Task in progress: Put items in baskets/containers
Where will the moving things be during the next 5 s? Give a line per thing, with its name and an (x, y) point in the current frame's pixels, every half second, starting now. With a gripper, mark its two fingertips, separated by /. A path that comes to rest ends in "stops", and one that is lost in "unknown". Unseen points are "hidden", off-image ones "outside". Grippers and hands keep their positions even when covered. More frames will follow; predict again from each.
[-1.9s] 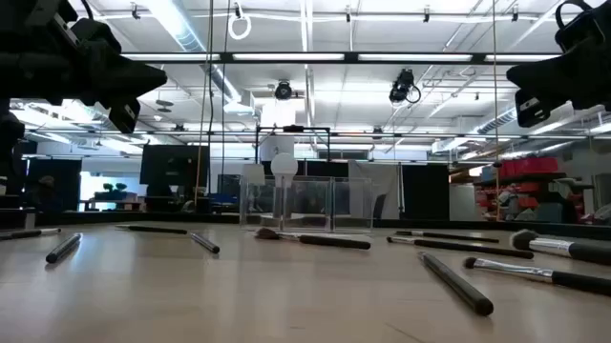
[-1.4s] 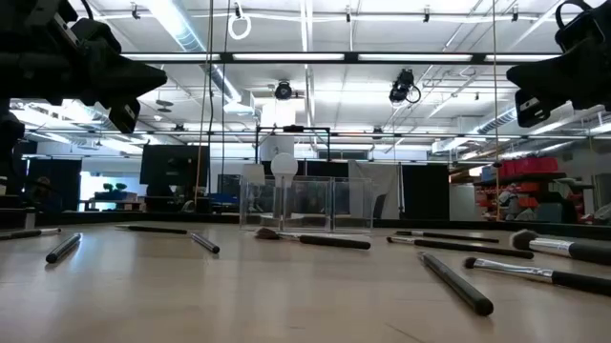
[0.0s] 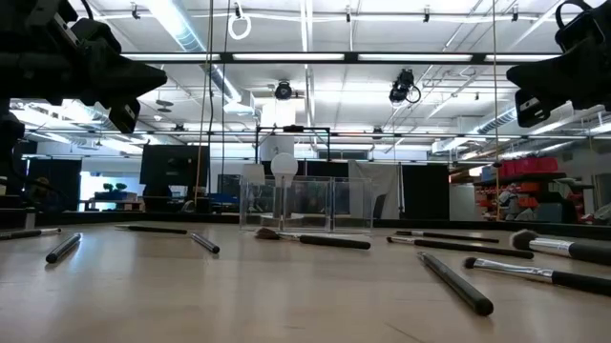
small thin makeup brush: (17, 234) (17, 234) (17, 234) (17, 234) (17, 234) (17, 234) (19, 234) (28, 234) (36, 233) (36, 233) (46, 218)
robot's left gripper: (166, 83)/(164, 79) (175, 87)/(174, 84) (179, 102)/(179, 99) (161, 150)/(162, 148) (106, 179)/(107, 178) (29, 185)/(31, 186) (2, 200)/(32, 205) (11, 234)/(37, 240) (21, 243)/(23, 244) (23, 238)/(24, 238) (57, 211)/(58, 211)

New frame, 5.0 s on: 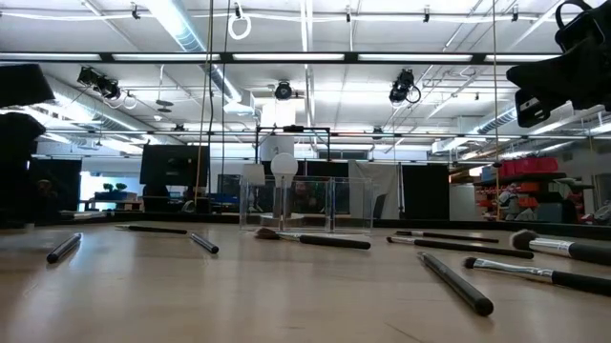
small thin makeup brush: (46, 218) (125, 180) (204, 141) (437, 270) hidden hidden hidden hidden hidden hidden hidden
robot's left gripper: (57, 211)/(58, 211) (156, 159)/(157, 159) (242, 122)/(243, 121) (364, 32)/(364, 32) (332, 55)/(332, 55) (320, 68)/(320, 68) (319, 103)/(320, 103) (333, 115)/(334, 115) (320, 111)/(320, 111) (308, 120)/(308, 120) (306, 121)/(307, 121)
robot's right gripper: (510, 77)/(509, 77) (510, 77)/(509, 77) (510, 76)/(509, 77) (510, 73)/(509, 74) (505, 57)/(504, 58) (541, 19)/(541, 19) outside outside/(556, 39) outside outside outside

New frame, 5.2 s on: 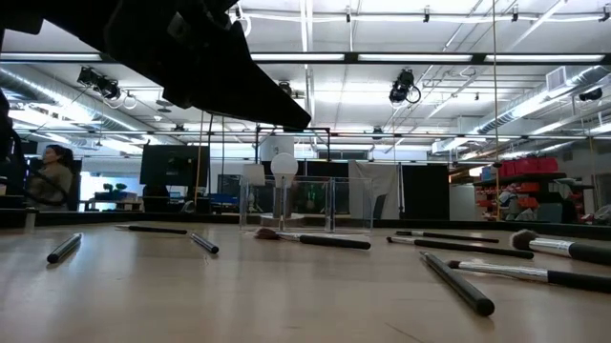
small thin makeup brush: hidden hidden hidden hidden hidden hidden hidden hidden hidden (264, 53) (268, 114)
robot's left gripper: (307, 121)/(307, 121) (305, 125)/(305, 125) (300, 120)/(300, 120) (265, 103)/(258, 100) outside outside outside outside outside (277, 63)/(277, 62) (269, 124)/(270, 124)
robot's right gripper: outside outside outside (586, 186)/(583, 186) outside outside outside outside outside outside outside

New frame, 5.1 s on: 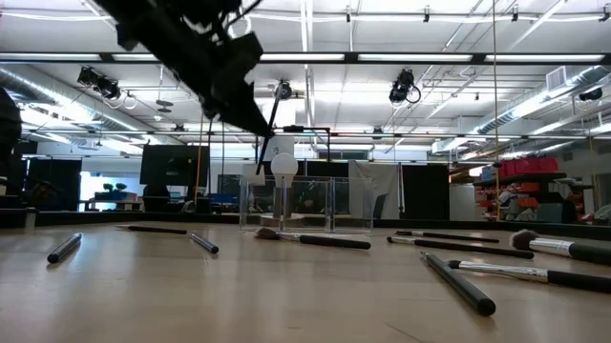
small thin makeup brush: (269, 129) (260, 155) (261, 170) (261, 172) (266, 195) stops
thick powder brush: (575, 251) (575, 251) (575, 251) (575, 251) (575, 251) (575, 251) (575, 251) (574, 250) (563, 248) (514, 186) (384, 0)
robot's left gripper: (270, 136)/(271, 135) (260, 166)/(260, 166) (262, 179)/(263, 178) (262, 178)/(266, 176) (261, 177)/(268, 174) (264, 113)/(267, 104) (237, 90)/(230, 78) (234, 113)/(229, 105) (235, 113)/(231, 105) (236, 111)/(232, 103) (296, 54)/(290, 34)
robot's right gripper: outside outside outside outside outside outside (570, 132)/(583, 153) (547, 235)/(572, 239) (566, 266)/(571, 267) (474, 173)/(477, 175) outside

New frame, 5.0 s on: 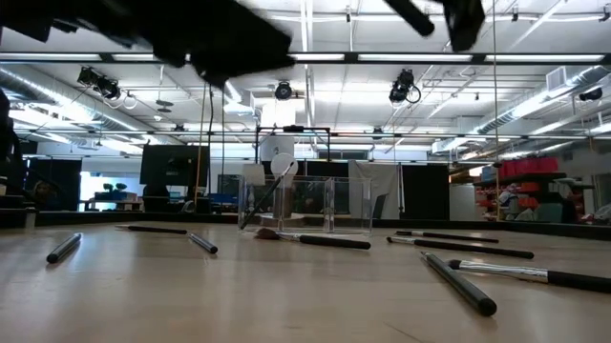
thick powder brush: (384, 0) hidden hidden hidden (332, 66) (312, 125) (304, 155) (302, 180) (306, 196) stops
robot's left gripper: (296, 54)/(290, 34) outside outside outside (332, 46)/(334, 43) (318, 117)/(320, 116) (310, 150)/(313, 149) (309, 152)/(313, 151) (305, 152)/(311, 151) (295, 66)/(296, 60) (243, 94)/(241, 85)
robot's right gripper: outside outside outside outside (400, 3)/(400, 37) (401, 8)/(400, 34) (402, 13)/(402, 38) (404, 16)/(403, 42) (403, 16)/(403, 41) (420, 68)/(421, 88) (407, 175)/(417, 181)

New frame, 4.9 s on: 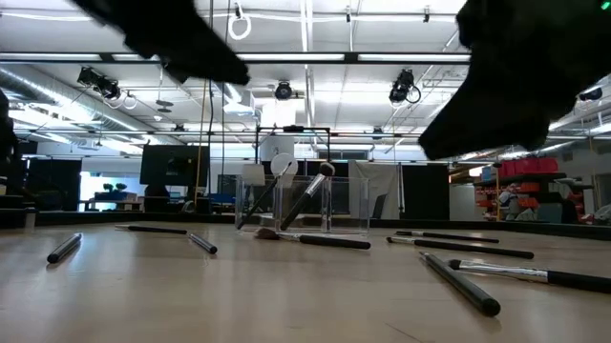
long slim eyeshadow brush: (460, 247) (460, 247) (449, 229) (439, 212) (401, 90) hidden hidden (350, 40) (337, 81) (336, 82) (338, 87)
robot's left gripper: (249, 83)/(247, 75) (252, 123)/(252, 117) (255, 128)/(255, 123) (255, 127)/(255, 123) (283, 107)/(279, 102) (374, 13)/outside outside (386, 71)/(387, 69) (364, 127)/(365, 125) (365, 126)/(365, 124) (364, 130)/(366, 118)
robot's right gripper: (417, 149)/(424, 159) (410, 246)/(421, 243) (436, 269)/(437, 269) (410, 229)/(411, 229) (351, 68)/(352, 69) outside outside outside (335, 25)/(342, 59) (321, 46)/(324, 56) (326, 55)/(326, 56)

